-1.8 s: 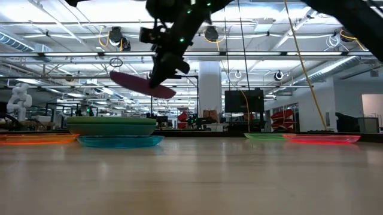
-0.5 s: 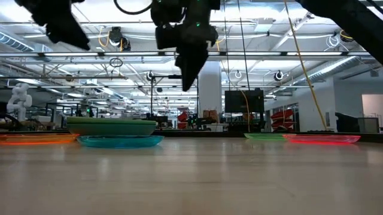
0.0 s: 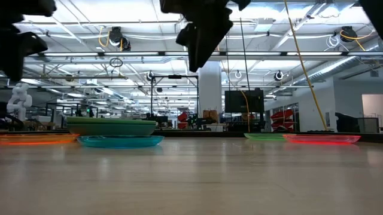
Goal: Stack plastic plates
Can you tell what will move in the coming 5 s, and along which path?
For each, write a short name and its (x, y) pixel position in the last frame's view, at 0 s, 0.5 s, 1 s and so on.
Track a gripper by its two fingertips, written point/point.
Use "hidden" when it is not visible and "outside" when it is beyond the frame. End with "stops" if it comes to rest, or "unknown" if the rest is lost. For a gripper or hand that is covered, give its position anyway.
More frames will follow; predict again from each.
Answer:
black plastic plate: hidden hidden hidden hidden hidden (7, 105) (83, 68) (105, 76) (109, 98) (113, 119) (113, 119)
robot's left gripper: (15, 81)/outside outside outside outside outside outside (84, 58)/(84, 58) (103, 80)/(104, 80) (103, 98)/(104, 98) (139, 69)/(140, 68) (140, 15)/(136, 11)
robot's right gripper: (199, 68)/(194, 72) (204, 46)/(201, 49) (221, 23)/(217, 28) (225, 23)/(221, 28) (223, 20)/(219, 26) (224, 21)/(220, 26) (229, 28)/(225, 33) (233, 33)/(228, 38) (229, 28)/(225, 34) (233, 62)/(238, 70) (311, 126)/(322, 134)

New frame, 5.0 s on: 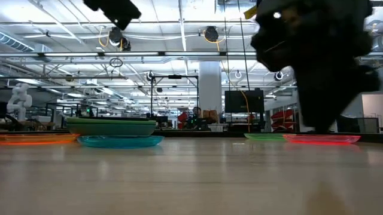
beige plastic plate: hidden hidden hidden hidden hidden (231, 92) (149, 79) (133, 81) (123, 106) (114, 117) (114, 117)
robot's left gripper: (140, 15)/(136, 11) (124, 9)/(119, 6) (120, 13)/(115, 10) outside outside outside outside outside outside outside (95, 12)/(95, 10)
robot's right gripper: (311, 126)/(322, 134) outside outside outside (371, 112)/(371, 111) (234, 104)/(234, 104) (152, 84)/(152, 83) (140, 93)/(140, 93) (140, 99)/(139, 96) (144, 90)/(144, 87) (177, 81)/(176, 81)

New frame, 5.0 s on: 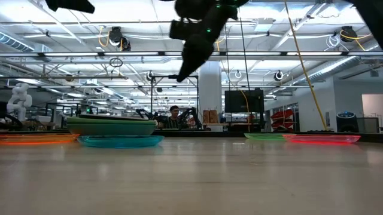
robot's left gripper: (95, 12)/(95, 10) (102, 39)/(102, 38) (110, 96)/(107, 98) (101, 110)/(99, 111) (90, 127)/(88, 128) (89, 127)/(87, 128) (91, 126)/(89, 127) (90, 126)/(88, 127) (103, 79)/(101, 80) (108, 93)/(106, 92) (98, 111)/(98, 110)
robot's right gripper: (177, 81)/(176, 81) (183, 84)/(184, 86) (174, 101)/(176, 103) (174, 112)/(177, 114) (175, 112)/(178, 114) (172, 109)/(175, 111) (159, 125)/(164, 127) (156, 123)/(161, 126) (158, 125)/(163, 128) stops

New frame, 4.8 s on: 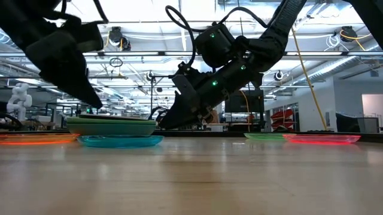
translucent blue plate: (120, 141) (120, 141) (120, 141) (120, 141) (120, 141) (120, 141) (120, 141) (120, 141) (117, 141) (108, 142) (100, 142)
robot's left gripper: (102, 106)/(101, 106) (99, 113)/(101, 111) (92, 125)/(93, 127) (89, 134)/(92, 136) (92, 133)/(95, 133) (93, 132)/(96, 133) (93, 132)/(97, 133) (91, 139)/(95, 141) (93, 139)/(95, 140) (93, 139)/(94, 140) (98, 135)/(98, 135)
robot's right gripper: (158, 125)/(163, 128) (158, 125)/(163, 128) (159, 126)/(164, 128) (160, 127)/(164, 129) (160, 127)/(164, 129) (160, 127)/(164, 129) (160, 127)/(164, 129) (160, 128)/(164, 130) (160, 131)/(165, 133) (160, 132)/(165, 133) (165, 133)/(170, 134)

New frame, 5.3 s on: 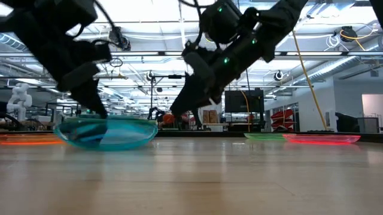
translucent blue plate: (106, 133) (123, 79) (119, 85) (118, 103) (117, 105) hidden hidden hidden hidden hidden hidden
translucent pink plate: (321, 139) (321, 139) (321, 139) (321, 139) (321, 139) (321, 139) (321, 139) (321, 139) (316, 132) (300, 121) (281, 116)
robot's left gripper: (107, 116)/(107, 116) (119, 63)/(119, 63) (114, 69)/(114, 69) (114, 90)/(114, 91) (114, 91)/(114, 91) (115, 87)/(119, 88) (126, 49)/(128, 46) (126, 44)/(127, 42) (125, 48)/(126, 47) (111, 65)/(112, 64) (100, 41)/(99, 37)
robot's right gripper: (170, 110)/(174, 112) (192, 93)/(194, 95) (193, 92)/(195, 94) (193, 92)/(196, 94) (192, 92)/(195, 94) (202, 100)/(207, 102) (275, 123)/(279, 120) (288, 126)/(292, 124) (283, 134)/(289, 132) (289, 145)/(292, 144) (286, 127)/(286, 127)

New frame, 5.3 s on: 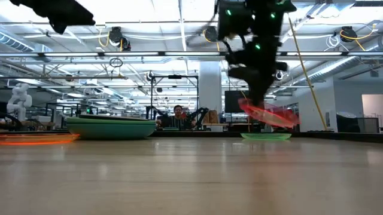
translucent pink plate: (269, 113) (205, 97) (154, 91) (127, 99) (121, 108) (120, 111) hidden hidden hidden hidden hidden
robot's left gripper: (95, 23)/(92, 17) (92, 9)/(90, 3) (89, 5)/outside (88, 5)/outside (89, 5)/outside (89, 2)/outside outside (89, 2)/outside (88, 5)/outside stops
robot's right gripper: (255, 106)/(256, 106) (186, 73)/(186, 73) (139, 78)/(139, 78) (127, 93)/(128, 93) (125, 98)/(127, 96) (125, 100)/(132, 98) (125, 108)/(132, 106) (172, 97)/(178, 95) (219, 114)/(224, 110) (243, 134)/(249, 130) (247, 141)/(252, 137)

